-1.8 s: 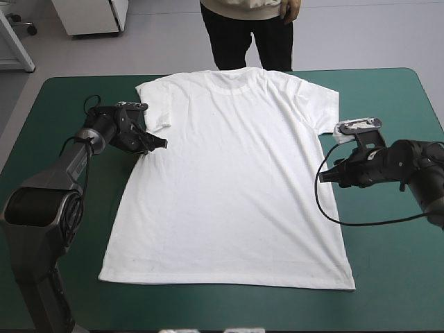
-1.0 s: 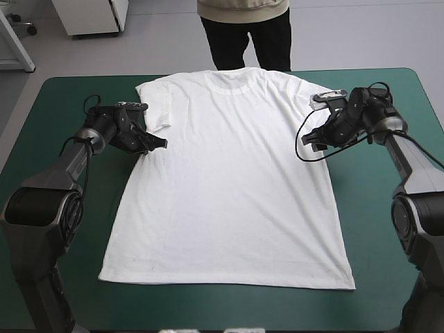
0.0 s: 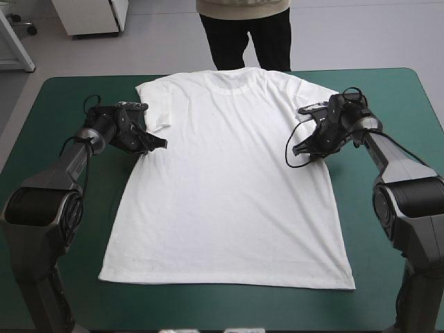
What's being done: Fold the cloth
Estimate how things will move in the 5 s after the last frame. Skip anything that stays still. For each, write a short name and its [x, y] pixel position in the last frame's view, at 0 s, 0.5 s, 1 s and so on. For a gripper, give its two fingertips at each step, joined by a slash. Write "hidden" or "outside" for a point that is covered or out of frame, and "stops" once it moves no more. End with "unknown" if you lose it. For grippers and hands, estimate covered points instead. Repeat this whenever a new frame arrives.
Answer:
white T-shirt: [230, 183] [226, 172] [224, 150] [225, 111] [225, 72] [225, 60] [224, 95] [224, 129] [226, 156] [230, 168] [232, 171]
left gripper: [148, 151]/[146, 154] [137, 132]/[134, 136] [126, 108]/[123, 111] [116, 73]/[114, 77] [106, 39]/[105, 42] [104, 41]/[104, 44] [119, 103]/[117, 107] [129, 161]/[127, 164] [124, 191]/[121, 194] [128, 208]/[125, 212] [128, 208]/[125, 212]
right gripper: [311, 157]/[313, 160] [322, 134]/[325, 137] [332, 106]/[335, 109] [339, 70]/[341, 74] [346, 35]/[348, 39] [347, 34]/[348, 38] [337, 93]/[339, 97] [329, 151]/[332, 154] [332, 196]/[335, 199] [334, 211]/[336, 215] [330, 216]/[333, 220]

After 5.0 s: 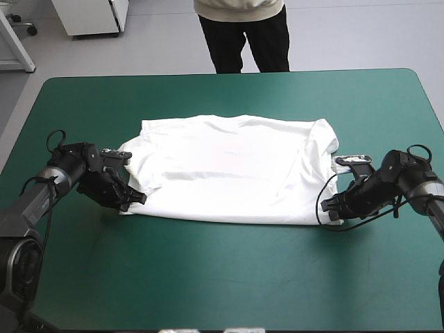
left gripper: [128, 208]/[125, 212] [136, 186]/[123, 196] [117, 157]/[108, 174] [126, 148]/[119, 163] [133, 140]/[128, 152] [133, 136]/[130, 144] [133, 132]/[131, 135] [158, 143]/[155, 146] [177, 152]/[174, 155] [165, 148]/[157, 153] [152, 153]/[139, 161]
right gripper: [330, 216]/[332, 220] [334, 181]/[347, 197] [348, 152]/[356, 177] [344, 145]/[351, 169] [341, 140]/[346, 163] [341, 141]/[347, 165] [341, 142]/[348, 166] [343, 143]/[349, 167] [346, 144]/[352, 168] [352, 144]/[359, 169] [357, 148]/[365, 174]

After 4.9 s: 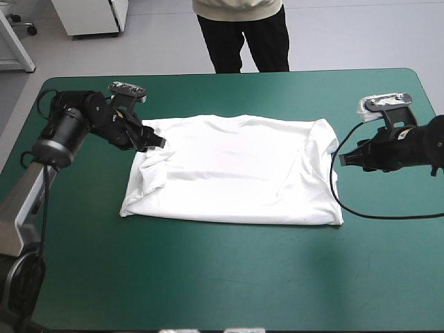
white T-shirt: [233, 171] [233, 171] [233, 171] [233, 171] [233, 171] [233, 171] [233, 171] [233, 173] [232, 175] [233, 170] [236, 160]
left gripper: [155, 144]/[142, 151] [133, 194]/[122, 209] [127, 200]/[118, 212] [132, 209]/[129, 212] [132, 210]/[129, 212] [132, 210]/[130, 212] [131, 210]/[128, 212] [128, 212]/[125, 215] [120, 203]/[117, 207] [125, 182]/[123, 185] [141, 150]/[139, 153]
right gripper: [357, 145]/[365, 171] [356, 165]/[363, 191] [354, 161]/[360, 187] [352, 163]/[359, 189] [338, 185]/[343, 204] [323, 208]/[327, 220] [329, 214]/[332, 220] [339, 213]/[342, 216] [342, 208]/[344, 211] [337, 186]/[340, 188] [327, 149]/[330, 152]

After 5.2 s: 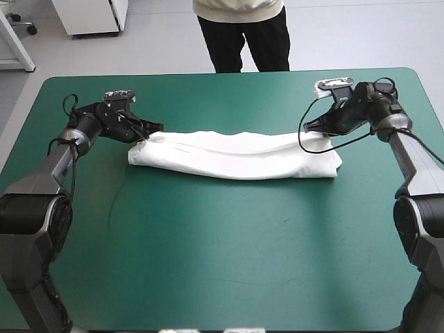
white T-shirt: [237, 155] [237, 157] [237, 157] [237, 157] [237, 157] [237, 157] [235, 157] [232, 157] [230, 156] [220, 145] [196, 147]
left gripper: [148, 137]/[146, 139] [159, 127]/[148, 135] [184, 115]/[177, 128] [229, 134]/[216, 143] [231, 145]/[223, 151] [234, 155]/[231, 158] [234, 156]/[231, 159] [234, 156]/[231, 159] [233, 155]/[230, 158] [215, 145]/[212, 148] [124, 116]/[121, 120]
right gripper: [323, 133]/[326, 136] [325, 121]/[332, 132] [359, 94]/[365, 116] [392, 100]/[400, 121] [366, 117]/[369, 133] [341, 133]/[338, 145] [324, 141]/[324, 153] [308, 149]/[311, 161] [306, 147]/[308, 152] [276, 122]/[278, 126] [210, 125]/[212, 129]

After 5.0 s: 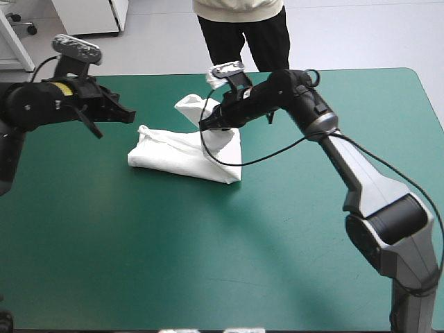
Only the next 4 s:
white T-shirt: [195, 147] [190, 149] [184, 150] [180, 151] [180, 151] [180, 151] [241, 156] [348, 163] [373, 168]
left gripper: [119, 114]/[116, 118] [112, 121]/[109, 124] [105, 127]/[102, 130] [99, 132]/[96, 135] stops
right gripper: [206, 126]/[208, 129] [195, 125]/[198, 132] [185, 125]/[188, 135] [180, 128]/[183, 140] [196, 140]/[201, 151] [213, 153]/[219, 163] [276, 162]/[278, 166] [385, 173]/[386, 178] [409, 179]/[410, 184]

